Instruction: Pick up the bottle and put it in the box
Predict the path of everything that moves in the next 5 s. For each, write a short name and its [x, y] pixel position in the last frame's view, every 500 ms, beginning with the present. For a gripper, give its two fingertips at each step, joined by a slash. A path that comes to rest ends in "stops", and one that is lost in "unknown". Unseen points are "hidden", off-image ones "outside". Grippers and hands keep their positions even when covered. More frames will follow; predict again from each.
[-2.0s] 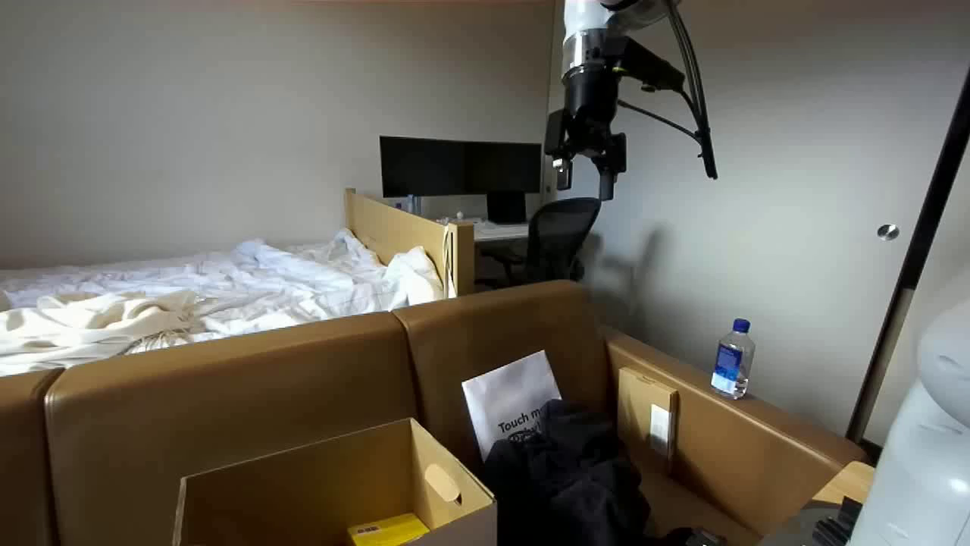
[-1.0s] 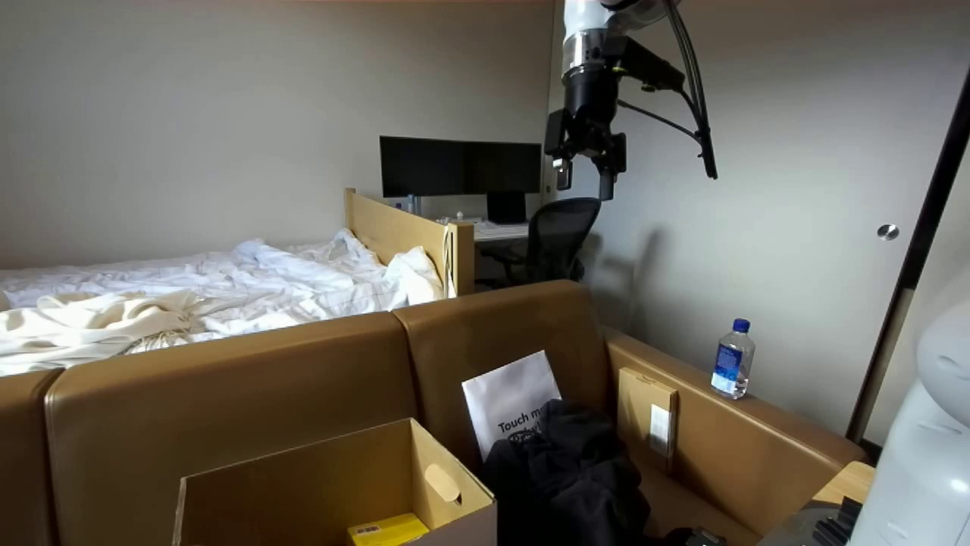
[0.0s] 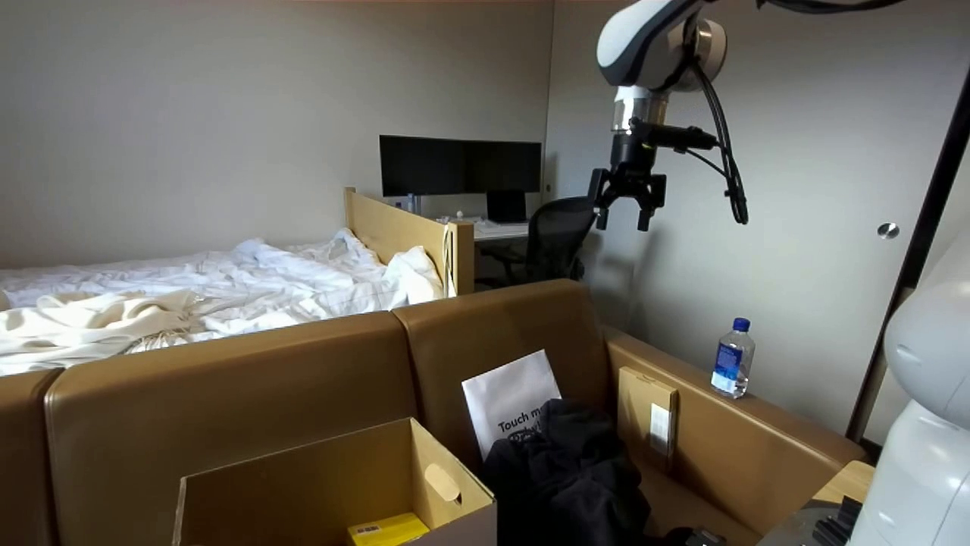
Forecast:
gripper: [641, 232]/[602, 231] [674, 253]/[633, 255] [678, 261]/[636, 262] [735, 269]/[690, 267] [756, 286]/[712, 276] [779, 309]/[740, 292] [760, 328]/[727, 308] [765, 333]/[733, 314] [777, 335]/[746, 315] [751, 329]/[724, 309] [748, 343]/[720, 324]

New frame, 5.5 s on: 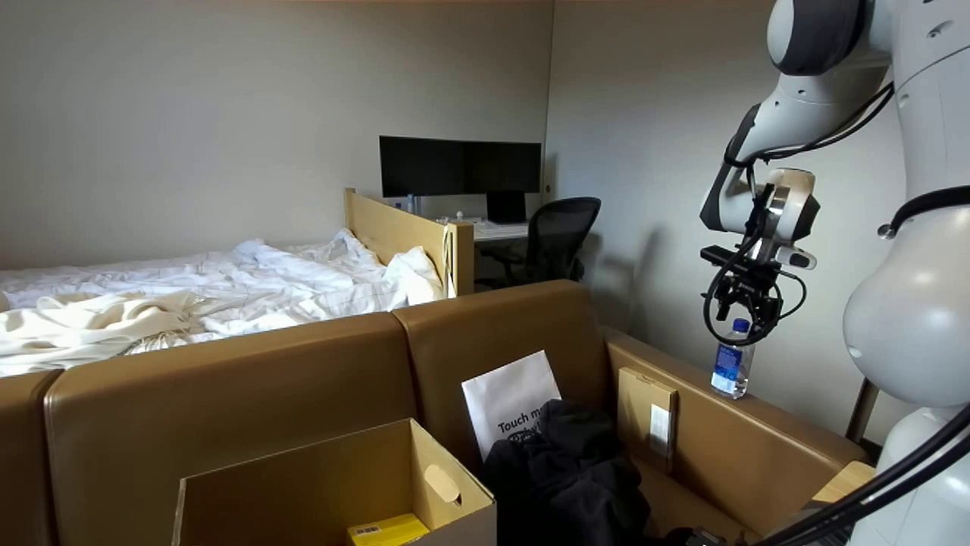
clear water bottle with blue cap: [734, 361] [734, 361] [722, 338] [710, 314] [673, 290] [565, 268] [492, 297] [453, 335] [420, 374] [389, 410] [386, 413]
gripper: [751, 340]/[723, 322] [750, 341]/[725, 326] [749, 339]/[737, 332] [742, 327]/[729, 322] [694, 252]/[679, 248] [581, 237]/[566, 233] [503, 268]/[488, 264] [495, 276]/[479, 272] [437, 311]/[420, 308] [401, 374]/[385, 376] [394, 372]/[377, 373]

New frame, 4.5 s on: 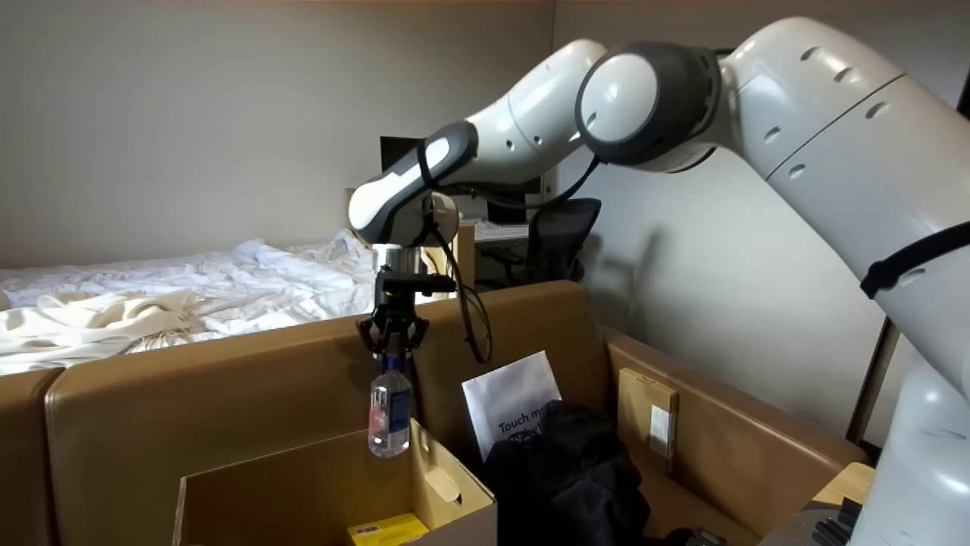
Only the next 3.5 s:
clear water bottle with blue cap: [390, 409] [386, 413] [388, 419] [406, 432] [406, 475] [406, 487] stops
gripper: [401, 369]/[385, 371] [395, 373]/[379, 375] [394, 382]/[378, 384] [414, 393]/[398, 394] [426, 383]/[397, 385] [446, 347]/[406, 349] [476, 308]/[429, 312] [550, 262]/[502, 272]

